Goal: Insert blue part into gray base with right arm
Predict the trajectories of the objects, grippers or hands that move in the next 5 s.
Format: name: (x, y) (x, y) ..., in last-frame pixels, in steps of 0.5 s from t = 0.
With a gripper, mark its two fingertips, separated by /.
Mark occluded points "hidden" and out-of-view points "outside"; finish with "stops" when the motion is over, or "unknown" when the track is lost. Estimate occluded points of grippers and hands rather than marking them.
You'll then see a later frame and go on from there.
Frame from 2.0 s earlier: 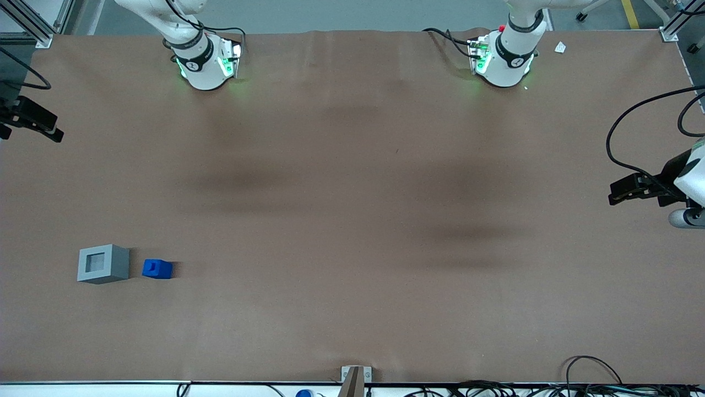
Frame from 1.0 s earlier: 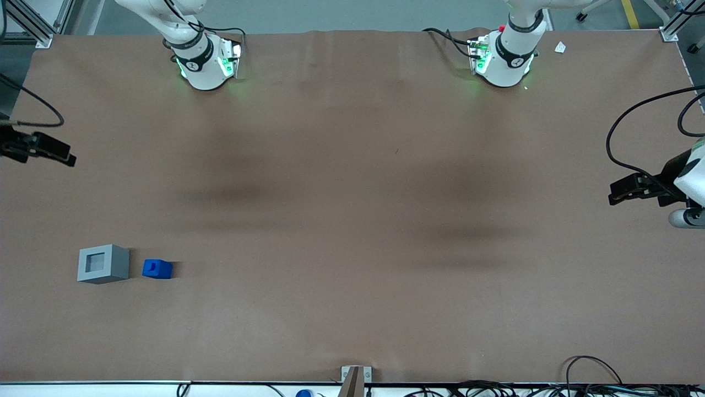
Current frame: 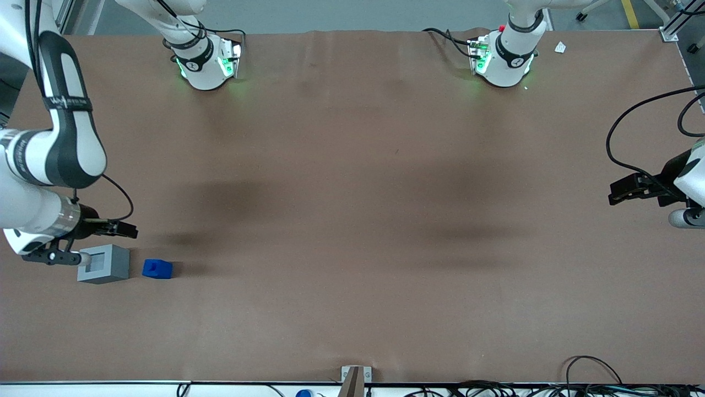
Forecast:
blue part: (157, 269) (157, 269) (157, 269) (157, 269) (158, 269) (149, 269) (119, 262) (101, 257) (90, 258) stops
gripper: (103, 232)/(135, 235) (119, 255)/(149, 258) (130, 262)/(159, 265) (140, 268)/(168, 269) (144, 270)/(165, 271) (142, 271)/(158, 272) (102, 262)/(119, 262) (84, 260)/(102, 259) (75, 259)/(93, 257) (73, 264)/(91, 263) (73, 265)/(91, 264)

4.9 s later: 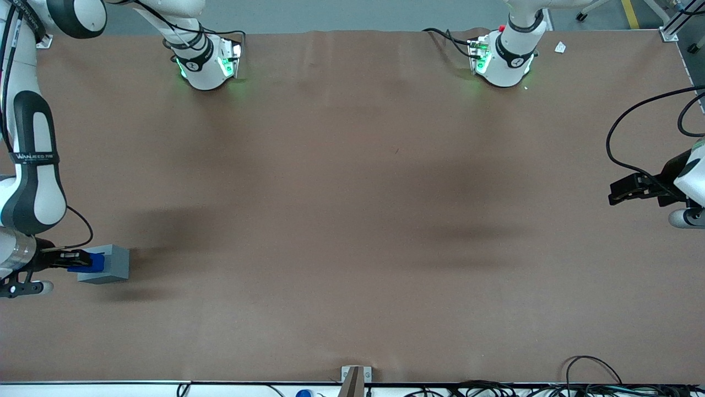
gripper: (73, 265)/(91, 264) (73, 265)/(91, 264) (72, 265)/(90, 263) (70, 265)/(88, 263) (72, 263)/(90, 261) (72, 264)/(90, 261) (72, 270)/(90, 267) (79, 272)/(96, 271) (69, 272)/(100, 269) (32, 256)/(67, 254) outside/(22, 179)

